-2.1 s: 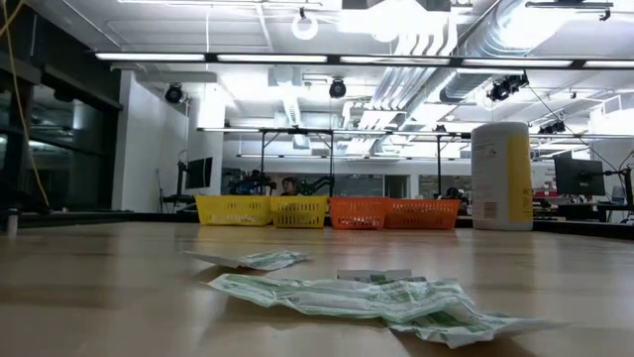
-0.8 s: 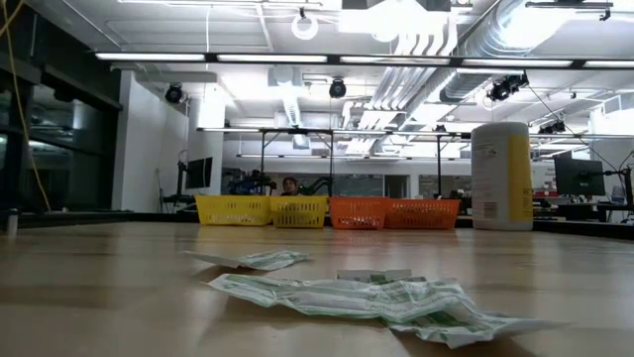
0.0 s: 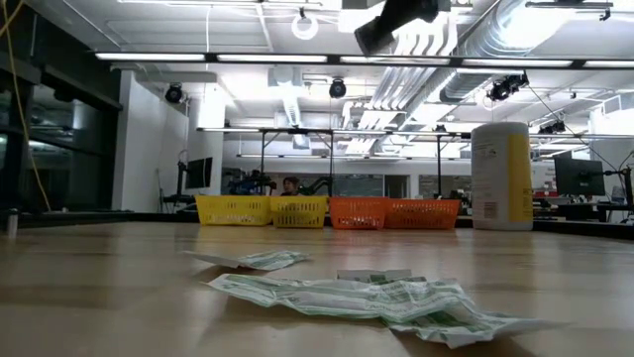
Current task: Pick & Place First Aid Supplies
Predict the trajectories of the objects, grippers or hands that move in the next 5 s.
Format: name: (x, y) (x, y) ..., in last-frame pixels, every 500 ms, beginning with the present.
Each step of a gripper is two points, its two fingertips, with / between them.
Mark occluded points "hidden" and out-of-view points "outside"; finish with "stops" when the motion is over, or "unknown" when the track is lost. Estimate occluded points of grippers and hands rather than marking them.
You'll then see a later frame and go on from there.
small wipe sachet: (369, 40) (369, 105) (357, 159) (357, 188) (358, 203) (358, 217) stops
robot's left gripper: (265, 1)/outside (228, 59)/(231, 57) (223, 110)/(225, 103) (220, 133)/(221, 125) (220, 132)/(220, 123) (218, 134)/(220, 123) (216, 143)/(219, 132) (207, 171)/(212, 160) (191, 171)/(192, 159) (171, 131)/(163, 117) (141, 98)/(128, 81)
robot's right gripper: (372, 36)/(372, 36) (375, 101)/(375, 101) (360, 155)/(360, 155) (360, 180)/(361, 180) (351, 167)/(359, 170) (334, 139)/(339, 147) (318, 118)/(324, 125) (320, 74)/(326, 87) (251, 37)/(266, 62) (210, 56)/(231, 80) (181, 141)/(203, 149)

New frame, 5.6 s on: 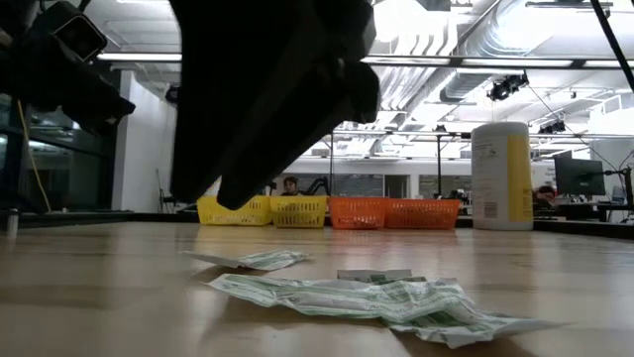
green and white bandage packet: (250, 260) (250, 260) (250, 260) (250, 260) (250, 260) (248, 260) (250, 260) (281, 248) (351, 217) (371, 189) (386, 181)
robot's left gripper: (132, 107)/(117, 94) (134, 119)/(119, 109) (149, 112)/(136, 101) (153, 119)/(142, 109) (148, 125)/(139, 111) (143, 109)/(133, 94) (140, 103)/(129, 87) (139, 107)/(129, 91) (139, 107)/(129, 91) stops
robot's right gripper: (207, 188)/(239, 196) (200, 211)/(245, 215) (212, 248)/(254, 242) (222, 257)/(265, 249) (207, 251)/(253, 244) (204, 271)/(250, 259) (225, 273)/(261, 261) (243, 265)/(250, 262) (345, 222)/(345, 222) (362, 167)/(362, 167) (382, 173)/(382, 173)

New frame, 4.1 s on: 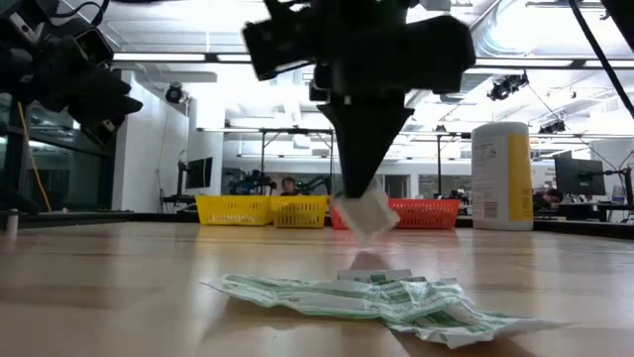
green and white bandage packet: (365, 211) (372, 184) (389, 181) (405, 187) (418, 194) (420, 198) (420, 214) stops
robot's right gripper: (361, 196)/(361, 196) (363, 167)/(363, 167) (384, 174)/(384, 174) (401, 175)/(401, 175) (419, 189)/(419, 189) (418, 194)/(418, 191) (409, 181)/(412, 175) (381, 133)/(387, 139) (362, 83)/(369, 98) outside/(340, 21) (286, 32)/(295, 96)

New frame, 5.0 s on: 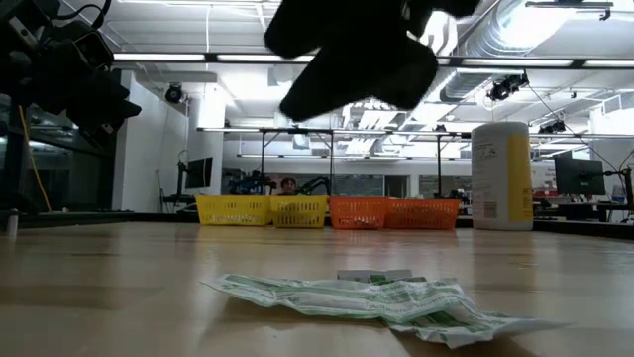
green and white bandage packet: (335, 297) (335, 297) (336, 297) (331, 298) (308, 297) (310, 277) (351, 222) (391, 167) (404, 164) (406, 172) (407, 185)
robot's right gripper: (286, 32)/(295, 96) (292, 162)/(287, 184) (282, 218)/(273, 210) (287, 289)/(267, 260) (288, 316)/(279, 305) (266, 282)/(266, 282) (260, 159)/(260, 159) (378, 159)/(378, 159) (416, 161)/(416, 161) (413, 171)/(413, 171) (415, 182)/(415, 182)

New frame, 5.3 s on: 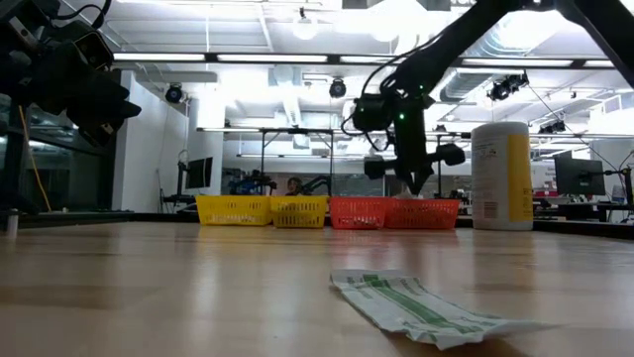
green and white bandage packet: (420, 309) (420, 309) (420, 309) (420, 309) (420, 309) (420, 309) (420, 309) (420, 309) (420, 309) (396, 308) (379, 304)
robot's right gripper: (418, 194)/(418, 194) (421, 205)/(421, 205) (419, 199)/(419, 199) (409, 197)/(419, 195) (400, 174)/(416, 172) (364, 141)/(377, 147) (355, 95)/(365, 111) (350, 53)/(339, 76) (367, 198)/(339, 200) (399, 295)/(359, 272) outside/(391, 336)

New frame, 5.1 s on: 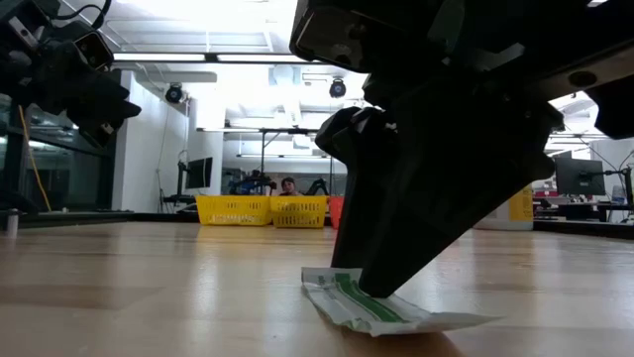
green and white bandage packet: (376, 303) (357, 296) (353, 287) (363, 237) (377, 222) (392, 207) (407, 192) (419, 202) (428, 211) stops
robot's right gripper: outside/(393, 338) (404, 353)/(385, 338) (366, 304)/(366, 304) (364, 219)/(364, 219) (421, 180)/(421, 180) (421, 173)/(421, 173) (411, 177)/(411, 177) (419, 190)/(419, 190) (425, 205)/(426, 205) (410, 186)/(425, 187) (375, 156)/(389, 160)

